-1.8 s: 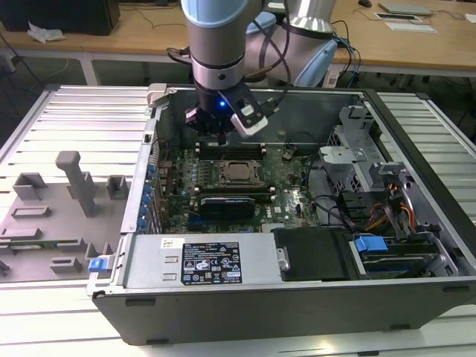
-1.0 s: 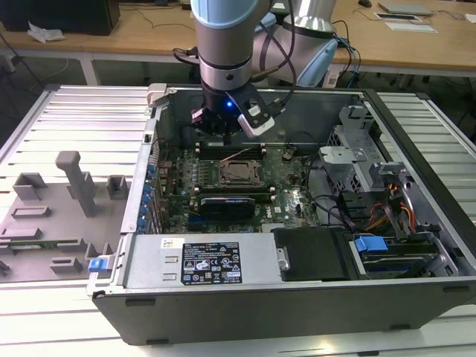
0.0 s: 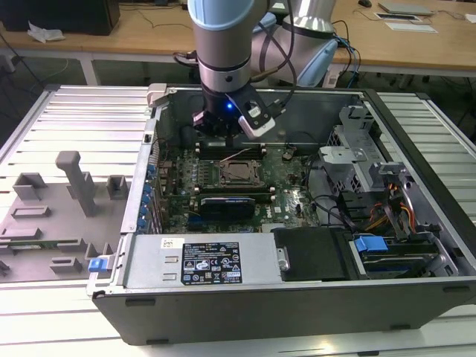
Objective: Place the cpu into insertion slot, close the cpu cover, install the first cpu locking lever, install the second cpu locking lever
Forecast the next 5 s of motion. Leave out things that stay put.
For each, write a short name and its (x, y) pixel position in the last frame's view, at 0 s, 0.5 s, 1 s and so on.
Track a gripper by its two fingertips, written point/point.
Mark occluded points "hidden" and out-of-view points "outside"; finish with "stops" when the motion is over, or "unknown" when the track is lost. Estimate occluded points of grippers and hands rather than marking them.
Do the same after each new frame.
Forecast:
gripper: (230, 145)/(229, 145) (230, 146)/(229, 146) (230, 149)/(230, 149) (236, 149)/(236, 149) (239, 150)/(239, 150) stops

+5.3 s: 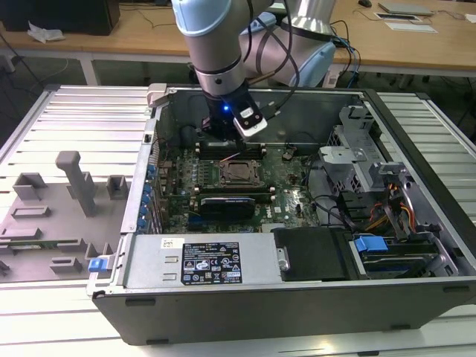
gripper: (242, 149)/(241, 149) (242, 150)/(242, 150) (243, 151)/(242, 151) (242, 150)/(242, 150) (243, 152)/(243, 152) (243, 152)/(243, 152) (244, 153)/(244, 153) (244, 155)/(244, 155) stops

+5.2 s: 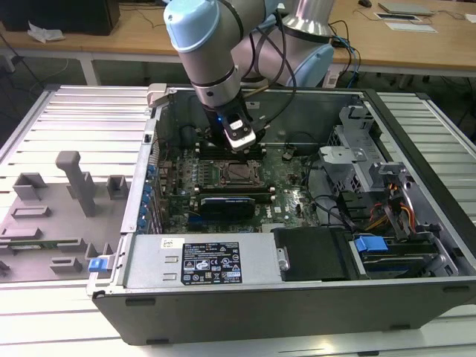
gripper: (244, 159)/(244, 159) (244, 159)/(244, 159) (244, 159)/(244, 159) (244, 157)/(244, 157) (245, 155)/(244, 155) (240, 156)/(239, 156) (239, 156)/(238, 156) (239, 153)/(238, 153) (234, 156)/(234, 156) stops

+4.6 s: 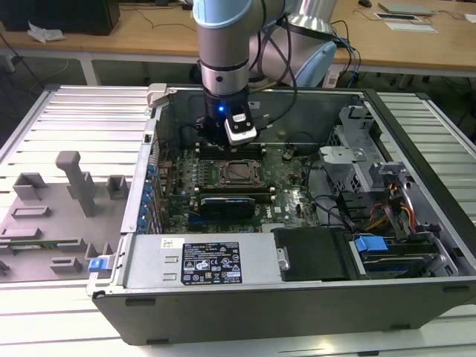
gripper: (229, 158)/(229, 158) (232, 159)/(232, 159) (233, 165)/(232, 165) (234, 168)/(233, 168) (239, 168)/(239, 168) (239, 168)/(238, 168) (239, 168)/(239, 168) (239, 163)/(239, 163) stops

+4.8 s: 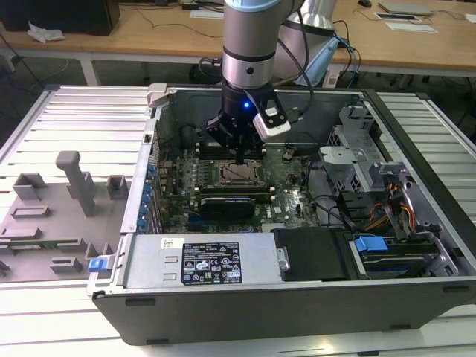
gripper: (240, 162)/(239, 162) (240, 162)/(239, 162) (240, 163)/(239, 163) (240, 164)/(240, 164) (240, 167)/(240, 167) (240, 168)/(240, 168) (241, 169)/(240, 169) (241, 171)/(241, 171) (237, 172)/(237, 172) stops

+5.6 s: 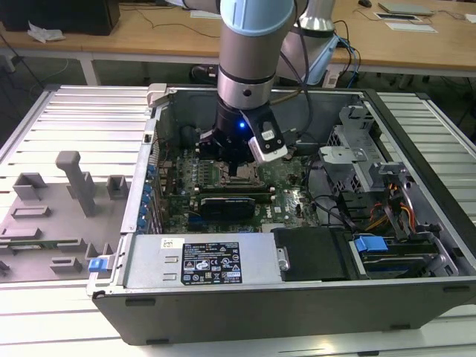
gripper: (233, 173)/(232, 173) (230, 176)/(230, 176) (229, 179)/(229, 179) (225, 179)/(224, 179) (221, 181)/(221, 181) (221, 182)/(220, 182) (219, 182)/(218, 182) stops

